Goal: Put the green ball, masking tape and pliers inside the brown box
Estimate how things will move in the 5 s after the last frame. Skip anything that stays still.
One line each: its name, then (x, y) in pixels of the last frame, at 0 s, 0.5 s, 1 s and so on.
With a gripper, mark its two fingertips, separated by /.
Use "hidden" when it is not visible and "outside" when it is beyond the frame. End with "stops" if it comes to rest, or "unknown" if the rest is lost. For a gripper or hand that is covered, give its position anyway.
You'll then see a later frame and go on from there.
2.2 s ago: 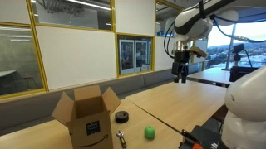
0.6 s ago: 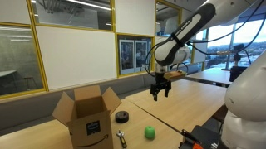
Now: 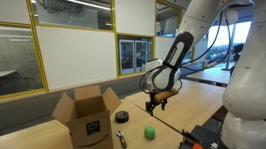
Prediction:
green ball: (150, 132) (150, 132) (149, 132) (148, 132) (147, 131) (147, 131) (147, 131) (147, 129) (148, 127) (142, 113) (136, 98)
gripper: (162, 110)/(152, 115) (160, 115)/(150, 120) (156, 125)/(145, 127) (152, 128)/(141, 130) (154, 128)/(143, 130) (154, 129)/(144, 131) (153, 130)/(142, 132) (151, 130)/(142, 132) (152, 127)/(143, 130) (148, 113)/(140, 115) (143, 95)/(135, 98)

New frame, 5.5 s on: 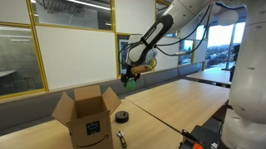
green ball: (130, 84) (117, 90) (104, 96) (95, 100) hidden hidden hidden hidden hidden hidden hidden
gripper: (134, 84)/(125, 86) (120, 82)/(111, 84) (107, 90)/(96, 92) (99, 105)/(87, 107) (100, 115)/(86, 119) (103, 109)/(90, 112) (118, 85)/(108, 88) (139, 77)/(129, 80) (151, 88)/(141, 91) (148, 100)/(138, 103) (141, 103)/(131, 105)

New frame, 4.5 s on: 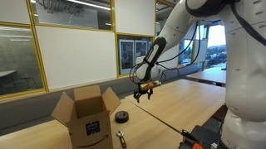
black tape roll: (122, 117) (122, 117) (122, 117) (122, 117) (122, 117) (122, 117) (122, 117) (122, 116) (123, 113) (125, 102) (125, 90)
gripper: (148, 99)/(139, 102) (141, 103)/(132, 105) (136, 107)/(127, 109) (133, 111)/(124, 112) (132, 113)/(123, 114) (133, 115)/(124, 117) (131, 117)/(125, 118) (130, 117)/(127, 118) (130, 113)/(127, 114) (132, 102)/(129, 102) (134, 90)/(131, 90)

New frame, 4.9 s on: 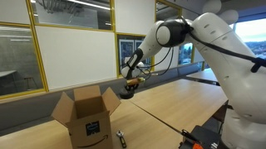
black tape roll: (127, 93) (120, 83) (112, 73) (98, 79) (91, 95) (92, 112) hidden hidden hidden hidden hidden
gripper: (134, 93)/(131, 94) (132, 80)/(129, 81) (122, 71)/(118, 72) (107, 79)/(103, 79) (101, 97)/(96, 97) (103, 112)/(98, 112) (107, 113)/(95, 115) (111, 105)/(98, 107) (127, 86)/(116, 88) (148, 86)/(136, 89) (157, 102)/(145, 104)

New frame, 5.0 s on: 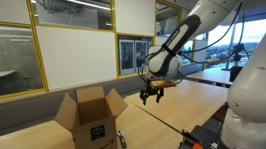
brown cardboard box: (93, 123) (93, 123) (93, 123) (93, 123) (93, 123) (91, 124) (86, 125) (83, 127) (79, 129) stops
gripper: (157, 102)/(145, 104) (157, 116)/(146, 116) (152, 121)/(141, 121) (144, 125)/(133, 125) (135, 125)/(124, 125) (127, 126)/(117, 125) (122, 129)/(111, 127) (122, 136)/(110, 134) (127, 139)/(116, 141) (128, 135)/(117, 139) (129, 135)/(119, 140)

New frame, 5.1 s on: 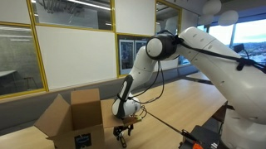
wrench with black and yellow handle: (122, 139) (122, 139) (122, 139) (123, 139) (124, 134) (126, 128) (129, 117) (131, 100) (122, 87) (108, 82) (96, 87)
gripper: (129, 135)/(119, 140) (128, 136)/(118, 140) (129, 136)/(118, 140) (127, 138)/(121, 140) (125, 138)/(122, 140) (127, 133)/(124, 135) (133, 118)/(130, 119) (134, 100)/(131, 102) (127, 86)/(124, 87) (112, 82)/(108, 83) (99, 91)/(94, 92)

